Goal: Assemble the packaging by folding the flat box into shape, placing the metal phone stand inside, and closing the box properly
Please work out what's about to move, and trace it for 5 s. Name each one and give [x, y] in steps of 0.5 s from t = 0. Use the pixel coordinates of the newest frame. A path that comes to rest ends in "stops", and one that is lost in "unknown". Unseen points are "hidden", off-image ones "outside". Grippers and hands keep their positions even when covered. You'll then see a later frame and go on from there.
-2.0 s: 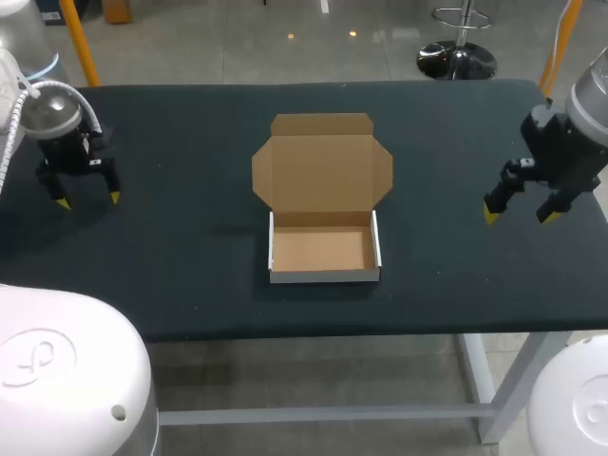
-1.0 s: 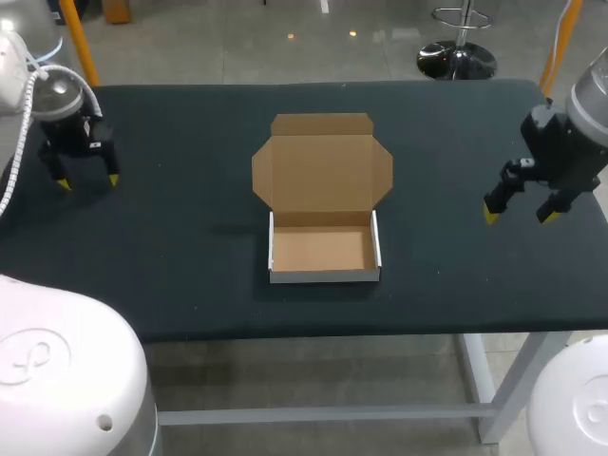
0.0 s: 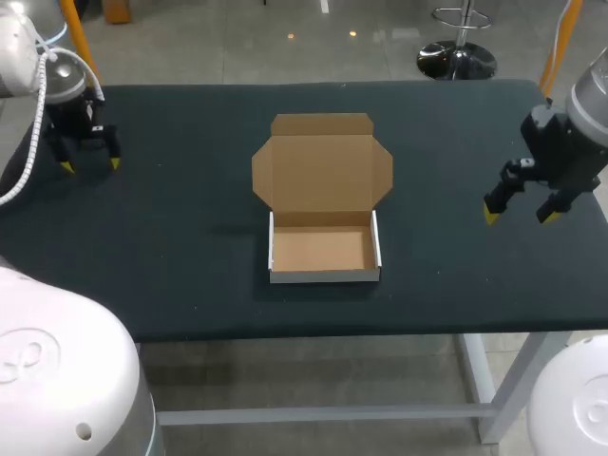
robot's left gripper: [92, 162] [92, 156] [93, 151] [93, 146] [92, 139] [91, 135] [93, 133] [94, 132] [93, 133] [89, 125] [93, 129]

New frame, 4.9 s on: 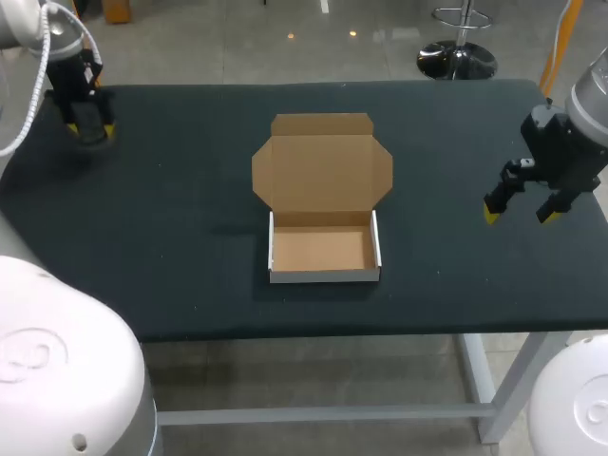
dark metal phone stand: [90, 127] [97, 135] [106, 152] [113, 166] [125, 177] [140, 186] [172, 202] [210, 215] [252, 221] [287, 225] [311, 226]
robot's left gripper: [93, 127] [100, 136] [111, 154] [118, 163] [129, 168] [145, 176] [173, 190] [218, 204] [260, 209] [298, 214] [317, 217]
robot's right gripper: [520, 215] [496, 212] [485, 229] [479, 239] [473, 237] stops

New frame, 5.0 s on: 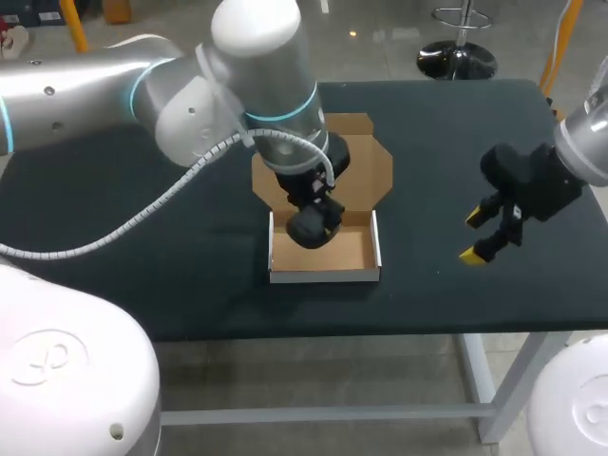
dark metal phone stand: [311, 226] [321, 233] [324, 240] [325, 246] [327, 250] [327, 250] [327, 250] [327, 250] [327, 250] [327, 253] [328, 260]
robot's left gripper: [317, 217] [327, 224] [330, 231] [331, 239] [330, 237] [325, 231] [327, 235] [319, 232] [321, 251] [323, 266] [323, 284]

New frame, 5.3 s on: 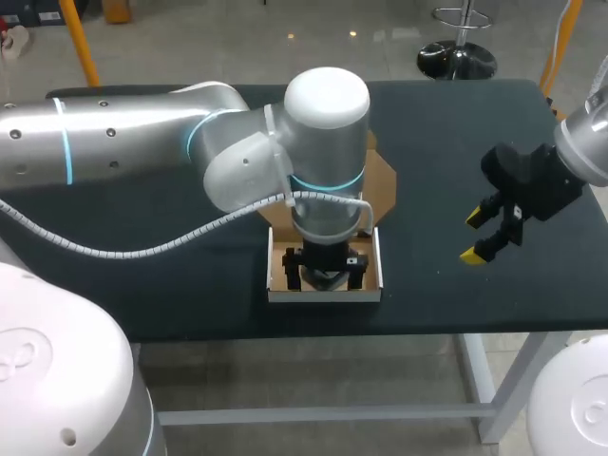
robot's left gripper: [323, 289] [327, 279] [309, 251] [269, 222] [260, 214] [243, 198] [225, 187] [226, 175] [229, 173] [237, 171] [255, 174]
robot's right gripper: [473, 237] [473, 237] [473, 237] [473, 237] [474, 237] [462, 219] [448, 186] [436, 172] [428, 165] [415, 157] [411, 153]

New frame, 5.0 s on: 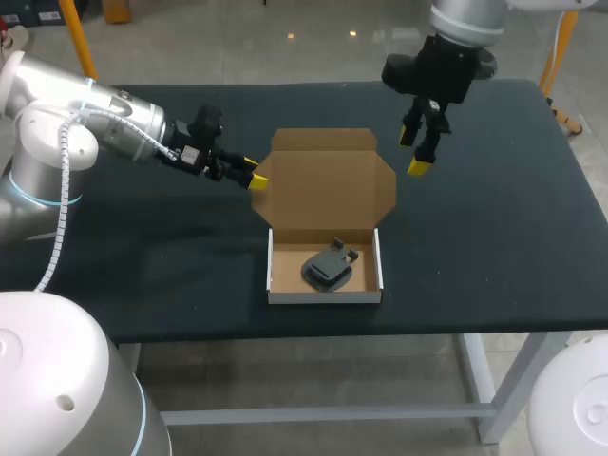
robot's left gripper: [255, 174] [267, 179] [277, 182] [279, 182] [280, 182] [280, 182] [281, 182] [278, 184] [278, 187] [276, 186] [276, 193]
robot's right gripper: [411, 153] [409, 151] [406, 151] [405, 151] [404, 152] [402, 153] [400, 152] [399, 151] [398, 149] stops

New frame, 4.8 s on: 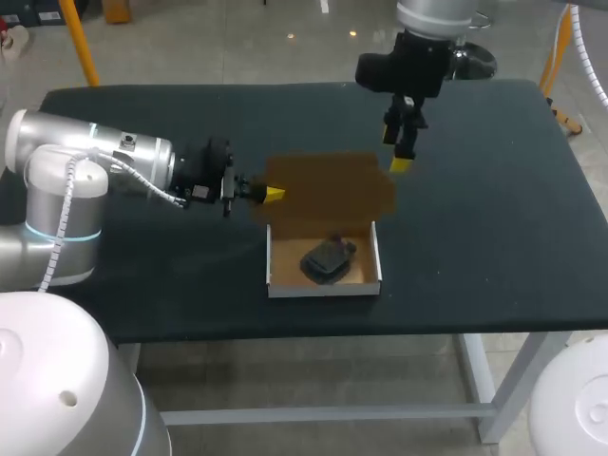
robot's right gripper: [394, 150] [393, 151] [391, 149] [379, 137] [355, 124] [335, 134] [330, 145] [329, 155] [327, 165] [325, 170] [325, 172]

